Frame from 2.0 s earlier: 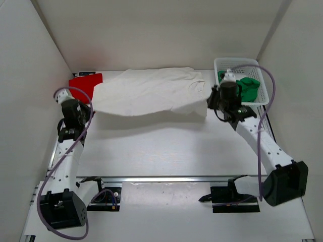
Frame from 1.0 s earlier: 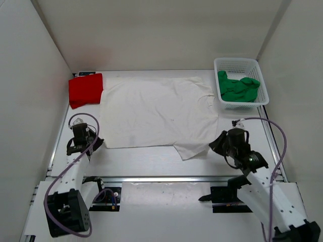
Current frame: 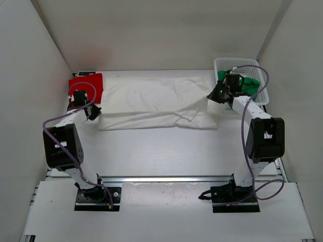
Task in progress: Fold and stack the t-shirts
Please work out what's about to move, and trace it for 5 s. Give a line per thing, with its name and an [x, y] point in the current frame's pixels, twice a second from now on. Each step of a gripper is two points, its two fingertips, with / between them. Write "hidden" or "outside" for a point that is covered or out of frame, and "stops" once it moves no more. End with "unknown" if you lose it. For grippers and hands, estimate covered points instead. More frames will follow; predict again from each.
white t-shirt: [158, 103] [158, 103] [158, 102] [158, 102] [158, 102] [158, 102] [157, 100] [161, 99] [161, 98] [160, 68] [160, 94]
robot's left gripper: [99, 113]/[99, 113] [97, 115]/[100, 112] [99, 135]/[101, 131] [101, 130]/[102, 128] [101, 127]/[101, 127] [99, 126]/[99, 126] [87, 87]/[87, 87] [69, 53]/[69, 53] [98, 75]/[98, 75] [84, 50]/[84, 50] [105, 115]/[105, 115]
robot's right gripper: [209, 97]/[210, 97] [203, 93]/[206, 94] [205, 108]/[206, 108] [211, 122]/[216, 125] [215, 121]/[220, 126] [215, 121]/[216, 122] [222, 99]/[223, 100] [247, 37]/[249, 38] [212, 57]/[213, 57] [241, 25]/[242, 26] [216, 117]/[217, 118]

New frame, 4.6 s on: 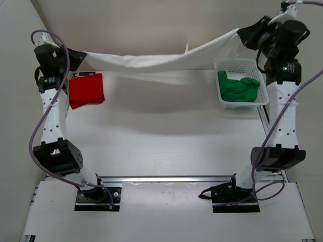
white t-shirt: [160, 62] [160, 101] [162, 109] [165, 117] stops
robot's left gripper: [86, 54]/[86, 54] [106, 121]/[106, 121] [99, 130]/[99, 130] [98, 143]/[99, 142] [107, 129]/[112, 125] [104, 130]/[109, 126] [102, 127]/[106, 122] [106, 125]/[106, 125] [104, 125]/[105, 123] [106, 126]/[106, 126] [105, 128]/[107, 126]
robot's right gripper: [238, 31]/[240, 32] [215, 121]/[216, 121] [220, 139]/[221, 140] [227, 145]/[229, 147] [213, 137]/[214, 137] [186, 139]/[187, 139] [185, 145]/[186, 145] [185, 147]/[187, 147] [190, 141]/[193, 142] [186, 144]/[189, 144] [186, 143]/[189, 144]

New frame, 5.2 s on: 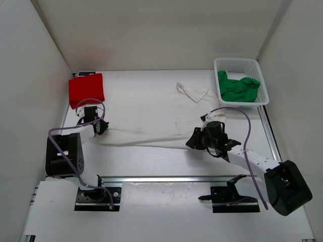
robot's left gripper: [106, 127]/[106, 127] [105, 121]/[105, 121] [104, 117]/[104, 117] [101, 121]/[104, 117] [119, 132]/[121, 130] [114, 142]/[116, 139] [115, 117]/[118, 113] [115, 106]/[118, 103] [109, 100]/[112, 97] [107, 98]/[111, 95] [105, 92]/[109, 89]
robot's right gripper: [186, 143]/[189, 144] [189, 143]/[192, 143] [195, 142]/[198, 143] [198, 141]/[201, 142] [193, 138]/[194, 138] [196, 147]/[197, 147] [199, 119]/[202, 120] [198, 101]/[201, 102] [196, 100]/[199, 103] stops

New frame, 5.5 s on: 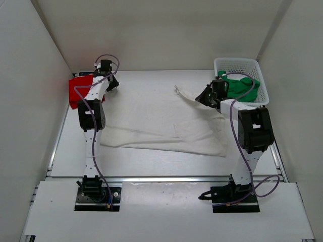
white t-shirt: [163, 121] [163, 121] [163, 121] [163, 123] [162, 128] [161, 132] stops
robot's left gripper: [111, 90]/[115, 87] [110, 92]/[114, 90] [113, 91]/[113, 91] [109, 94]/[109, 94] [101, 100]/[101, 100] [97, 115]/[97, 115] [94, 125]/[97, 123] [95, 124]/[100, 119] [100, 127]/[104, 123] [101, 125]/[101, 125] [101, 123]/[101, 123]
robot's right gripper: [196, 98]/[197, 99] [197, 100]/[198, 101] [197, 99]/[198, 99] [203, 105]/[204, 106] [211, 115]/[212, 116] [210, 145]/[211, 146] [213, 144]/[217, 146] [194, 139]/[196, 139] [182, 144]/[187, 143] [183, 140]/[187, 139] [184, 138]/[186, 138]

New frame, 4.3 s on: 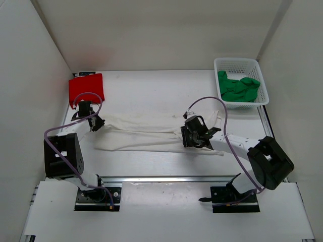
robot's left gripper: [102, 125]/[102, 124] [101, 124]/[101, 124] [97, 116]/[97, 116] [90, 128]/[95, 124] [115, 112]/[120, 109] [117, 124]/[121, 121] [115, 123]/[118, 120] [112, 124]/[115, 120] [130, 122]/[135, 119] [125, 127]/[129, 124] [134, 123]/[141, 121]
robot's right gripper: [183, 143]/[189, 142] [184, 139]/[186, 139] [182, 135]/[183, 135] [178, 148]/[182, 146] [201, 122]/[203, 123] [214, 120]/[217, 122] [214, 119]/[215, 120] [215, 113]/[218, 116] [203, 136]/[204, 137] [204, 138]/[206, 139] [187, 127]/[188, 128]

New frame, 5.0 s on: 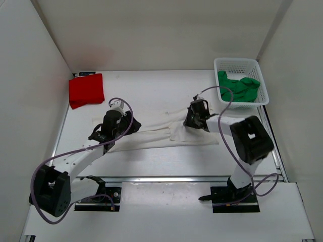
white t-shirt: [156, 131] [145, 110] [144, 110] [144, 110] [144, 110] [151, 112] [171, 119] [172, 120] [172, 122] [172, 124] [172, 125]
robot's left gripper: [134, 126]/[141, 124] [135, 137]/[147, 137] [124, 141]/[136, 138] [123, 143]/[135, 140] [124, 144]/[136, 141] [123, 143]/[136, 140] [128, 145]/[142, 144] [133, 150]/[141, 150] [142, 159]/[142, 159] [139, 160]/[151, 160] [141, 165]/[148, 166]
robot's right gripper: [185, 123]/[186, 123] [168, 88]/[171, 89] [151, 120]/[157, 119] [146, 133]/[152, 134] [146, 127]/[150, 128] [153, 126]/[153, 127] [190, 120]/[195, 122] [187, 135]/[193, 136] [185, 146]/[190, 147] [186, 143]/[192, 143] [188, 169]/[194, 169]

